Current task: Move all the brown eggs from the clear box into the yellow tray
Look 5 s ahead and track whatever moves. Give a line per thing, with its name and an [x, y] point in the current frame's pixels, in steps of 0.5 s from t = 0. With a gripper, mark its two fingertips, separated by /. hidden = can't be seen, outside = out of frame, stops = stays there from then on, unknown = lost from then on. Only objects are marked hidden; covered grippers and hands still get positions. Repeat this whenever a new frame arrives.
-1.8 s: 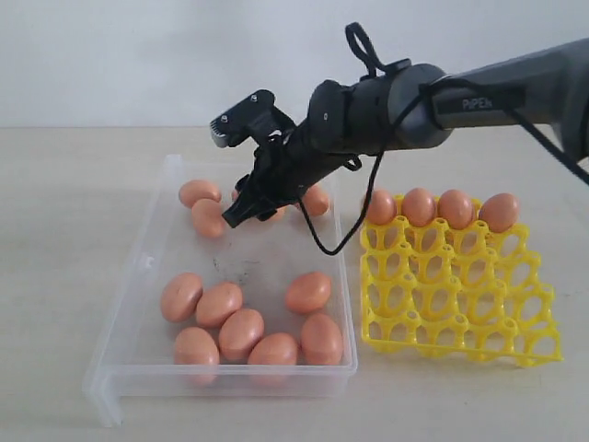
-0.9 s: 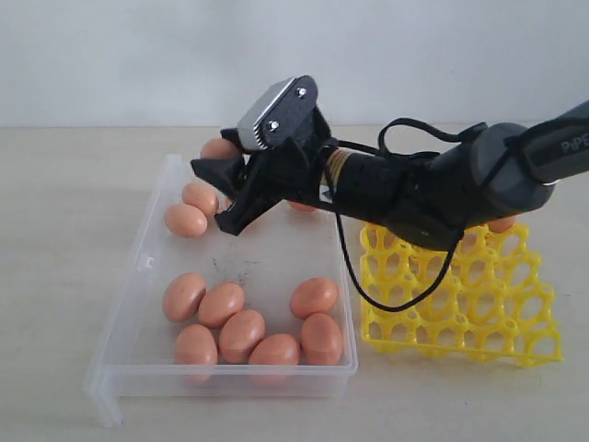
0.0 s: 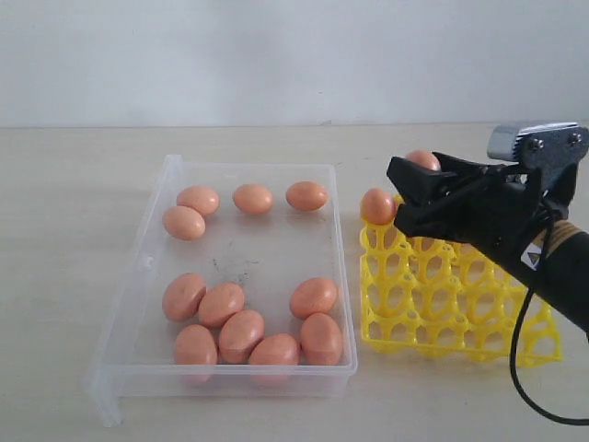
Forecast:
brown egg: [421, 167] [411, 186] [396, 197] [381, 208] [377, 216] [381, 220] [381, 221] [382, 222] [385, 222] stops
brown egg: [252, 198] [259, 213] [284, 222] [310, 230] [315, 232] stops
robot's right gripper: [390, 167]/[423, 162] [386, 185]/[413, 178] [361, 204]/[385, 196] [355, 206]/[378, 200] [356, 217]/[379, 210] [362, 223]/[386, 216] [361, 222]/[385, 216] [360, 222]/[389, 215] [361, 172]/[402, 162] [327, 170]/[327, 170] [324, 128]/[324, 128]

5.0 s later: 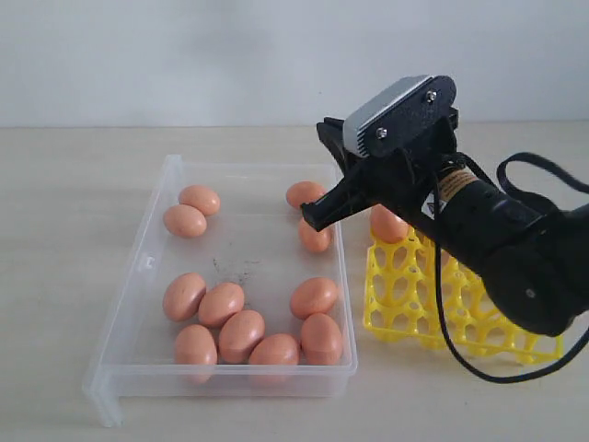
robot's right gripper: [324, 128]/[324, 128] [319, 82]/[319, 82] [297, 88]/[297, 88] [301, 115]/[301, 115] [231, 86]/[231, 86] [285, 15]/[285, 15] [204, 82]/[204, 82] [250, 211]/[250, 211] [231, 272]/[231, 272] [201, 301]/[182, 262] [211, 297]/[192, 258]

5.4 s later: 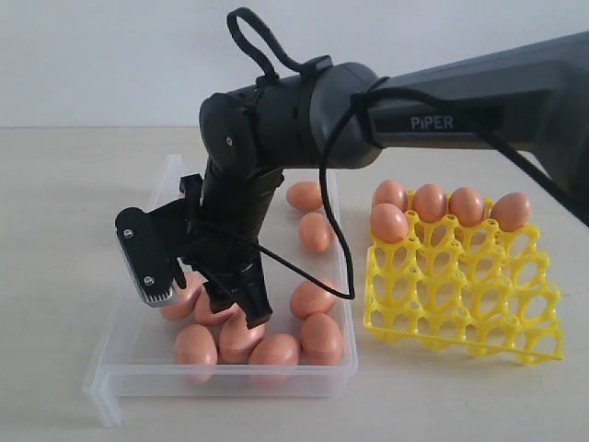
brown egg: [217, 304] [219, 285] [216, 198] [220, 151] [228, 131] [235, 112] [316, 131] [388, 176] [419, 202] [425, 207] [430, 212]
brown egg: [181, 296] [181, 296] [183, 292] [212, 285] [259, 274] [305, 264] stops
robot's right gripper: [219, 306]/[200, 267] [214, 307]/[206, 272] [182, 209]/[196, 180] [217, 168]/[227, 135] [187, 171]/[210, 145] [209, 123]/[240, 105] [293, 148]/[318, 130] [384, 200]/[410, 185] [425, 194]/[452, 187] [421, 221]/[448, 211] [412, 212]/[437, 204]

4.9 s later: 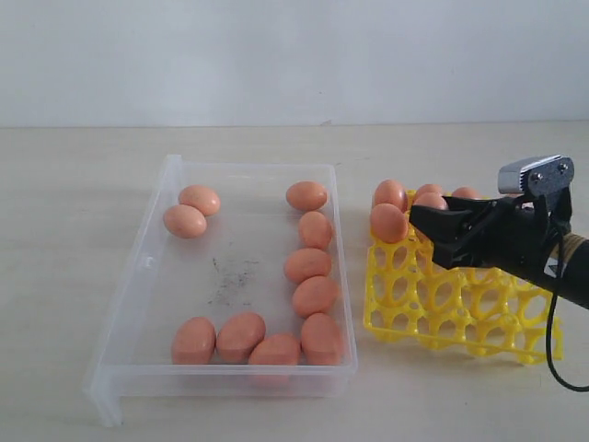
brown egg: [388, 223] [391, 226] [396, 228] [411, 223] stops
brown egg: [430, 211] [435, 218] [437, 222] [450, 223] [455, 228] stops
yellow egg tray: [461, 276] [467, 279] [472, 281] [486, 277] stops
robot's right gripper: [413, 213]/[438, 204] [424, 218]/[450, 211] [419, 222]/[443, 214] [421, 217]/[459, 208] [420, 147]/[446, 131] [289, 210]/[290, 208] [197, 189]/[214, 165] [142, 156]/[152, 141] [222, 173]/[230, 159] [178, 199]/[178, 198] [146, 221]/[167, 191]

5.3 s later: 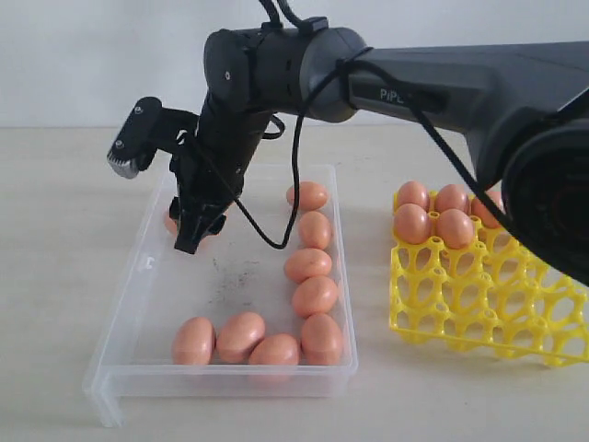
brown egg: [184, 221] [186, 221] [190, 222] [202, 227] [174, 208] [146, 189] [160, 170] [235, 152] [309, 134] [408, 147] [499, 200]
brown egg: hidden [199, 200] [201, 202] hidden hidden hidden [190, 213] [220, 224] [250, 234] [267, 241] [266, 242]
brown egg: [315, 230] [315, 230] [315, 230] [315, 230] [310, 228] [306, 225] stops
brown egg: [307, 265] [307, 265] [307, 265] [307, 265] [302, 260] [297, 255] [295, 252] [297, 253] [299, 254] stops
clear plastic box: [232, 281] [232, 281] [232, 281] [232, 281] [227, 278] [223, 275] stops
robot's right gripper: [189, 237]/[201, 203] [162, 216]/[172, 181] [169, 238]/[180, 206] [192, 241]/[205, 213] [151, 190]/[174, 171] [126, 174]/[145, 152] [125, 185]/[141, 155] [114, 143]/[145, 125] [229, 97]/[262, 83] [394, 161]/[428, 153] [496, 196]/[527, 202]

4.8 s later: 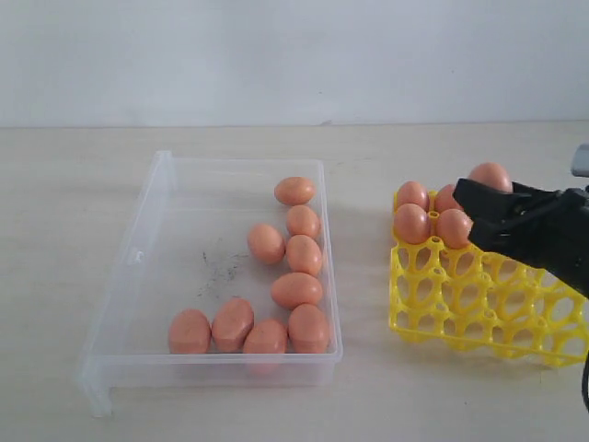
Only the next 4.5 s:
brown egg: [490, 182] [514, 227] [503, 215] [503, 217] [502, 217] [502, 217] [500, 221] [499, 226] [497, 230] hidden
robot's right gripper: [461, 187]/[494, 187] [488, 228]/[516, 237] [479, 218]/[509, 221] [477, 221]/[507, 222] [476, 221]/[506, 222] [475, 220]/[505, 221] [467, 220]/[508, 222] [501, 157]/[550, 153] [404, 170]/[405, 170] [303, 111]/[304, 110]

